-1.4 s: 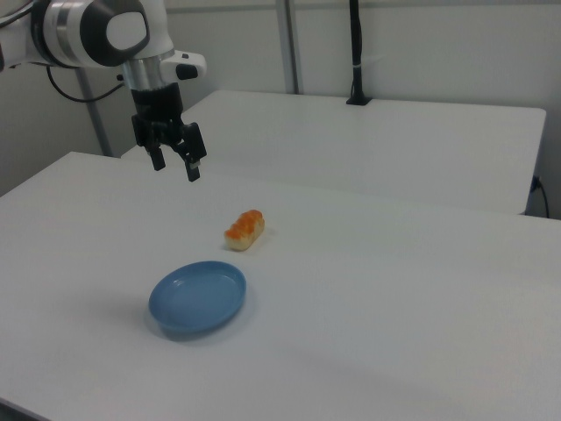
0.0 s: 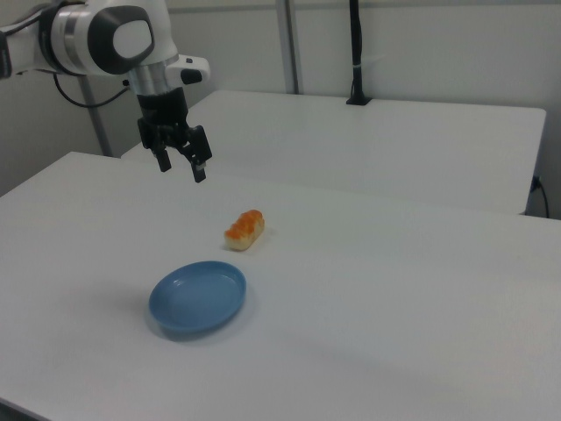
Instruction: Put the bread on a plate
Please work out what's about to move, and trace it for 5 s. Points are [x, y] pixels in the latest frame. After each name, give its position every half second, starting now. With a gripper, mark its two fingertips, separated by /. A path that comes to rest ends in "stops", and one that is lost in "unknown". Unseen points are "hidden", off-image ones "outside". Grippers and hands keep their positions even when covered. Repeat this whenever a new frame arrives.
golden bread roll: [245, 230] [245, 230] [245, 230] [245, 230] [243, 222] [241, 205] [226, 205] [204, 214] [187, 218] [181, 216] [189, 247]
gripper: [200, 180]/[168, 171] [227, 193]/[197, 183] [249, 211]/[220, 202] [252, 230]/[223, 222] [254, 239]/[231, 233] [249, 217]/[240, 215] [231, 201]/[219, 199] [208, 229]/[195, 227] [193, 226]/[178, 223] [190, 225]/[174, 221] [191, 256]/[174, 252]

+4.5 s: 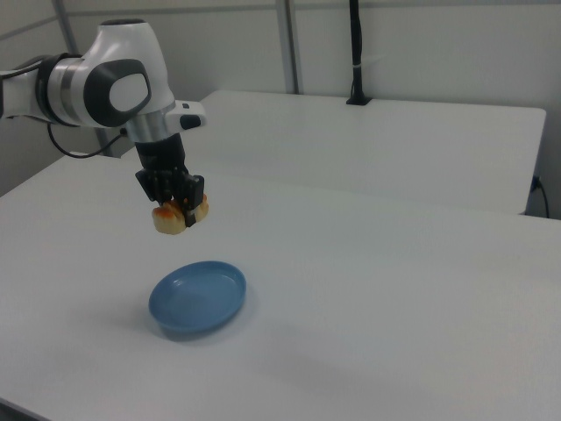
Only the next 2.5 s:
golden bread roll: [181, 213] [188, 244] [195, 275] [199, 296] stops
gripper: [190, 224]/[174, 220] [190, 252]/[174, 248] [205, 286]/[187, 282] [214, 298]/[181, 293] [215, 254]/[182, 247] [207, 196]/[174, 189]

